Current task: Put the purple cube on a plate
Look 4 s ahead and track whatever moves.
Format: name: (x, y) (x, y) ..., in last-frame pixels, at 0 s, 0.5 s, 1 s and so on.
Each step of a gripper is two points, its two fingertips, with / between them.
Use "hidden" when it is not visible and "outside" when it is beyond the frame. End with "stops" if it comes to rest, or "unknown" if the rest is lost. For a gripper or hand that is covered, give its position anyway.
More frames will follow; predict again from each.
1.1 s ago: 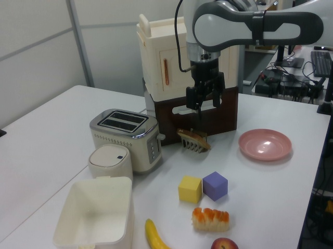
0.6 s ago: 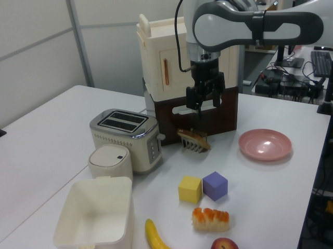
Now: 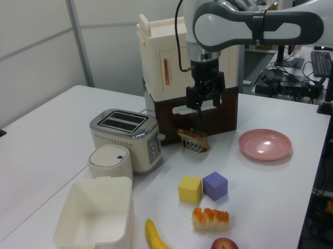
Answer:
purple cube: (215, 186) (215, 186) (215, 186) (215, 186) (215, 186) (219, 175) (244, 148) (268, 137) (263, 141)
gripper: (216, 107)/(199, 118) (217, 107)/(199, 118) (218, 110)/(201, 122) (219, 139)/(201, 153) (225, 174)/(209, 189) (226, 179)/(216, 189) (258, 144)/(249, 151) (277, 136)/(267, 144) (267, 128)/(253, 139)

